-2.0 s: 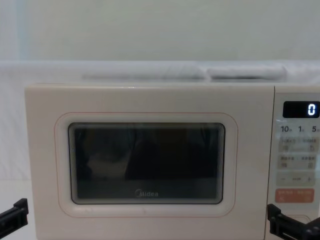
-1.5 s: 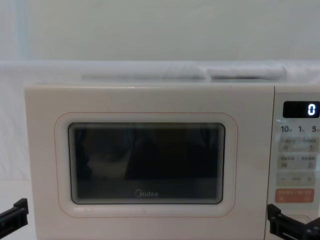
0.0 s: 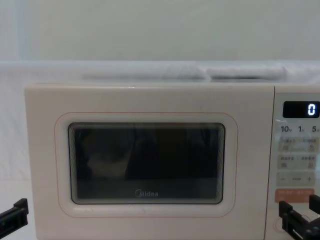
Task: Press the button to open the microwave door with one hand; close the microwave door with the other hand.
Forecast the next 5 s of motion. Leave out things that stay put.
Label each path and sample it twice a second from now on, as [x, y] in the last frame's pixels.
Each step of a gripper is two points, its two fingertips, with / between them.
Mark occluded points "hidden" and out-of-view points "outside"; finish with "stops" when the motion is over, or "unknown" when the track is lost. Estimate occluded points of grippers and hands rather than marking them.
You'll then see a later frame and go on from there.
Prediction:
right gripper: [283, 207]/[313, 200] [295, 206]/[308, 203] [300, 207]/[307, 206] [301, 214]/[307, 213] [293, 226]/[298, 225] [291, 227]/[297, 227] [290, 226]/[296, 226] [291, 224]/[298, 224] [293, 224]/[298, 223] [293, 224]/[298, 224] [290, 221]/[296, 220]

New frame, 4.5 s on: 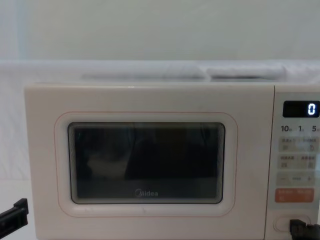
beige microwave door: [150, 163] [150, 163] [149, 163] [107, 165] [66, 167] [24, 169] stops
right gripper: [293, 224]/[298, 224] [290, 221]/[296, 220] [287, 220]/[294, 220] [292, 221]/[298, 221] [297, 223]/[303, 222] [302, 224]/[308, 223] [308, 222]/[313, 221] [314, 220]/[317, 219] [318, 220]/[319, 220] [318, 225]/[319, 225] [317, 227]/[319, 226]

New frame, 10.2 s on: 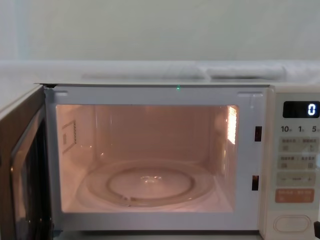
beige microwave door: [24, 169] [44, 169] [125, 168] [151, 166] [156, 164] [157, 164] [157, 164] [156, 163] [154, 163] [153, 163] [151, 163]
left gripper: outside outside [64, 127]/[57, 125] [109, 127]/[103, 124] [115, 124]/[108, 122] [119, 121]/[112, 119] [130, 117]/[124, 115] [139, 111]/[132, 109] [143, 104]/[137, 103] [146, 107]/[140, 106] [149, 109]/[142, 108]

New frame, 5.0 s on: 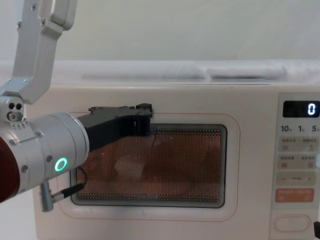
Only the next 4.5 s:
left gripper: [149, 109]/[142, 108] [149, 109]/[142, 108] [148, 110]/[141, 108] [146, 110]/[139, 109] [130, 107]/[124, 105] [100, 127]/[94, 125] [69, 164]/[55, 163] [50, 196]/[23, 195] [48, 222]/[2, 222] [50, 224]/[0, 224]

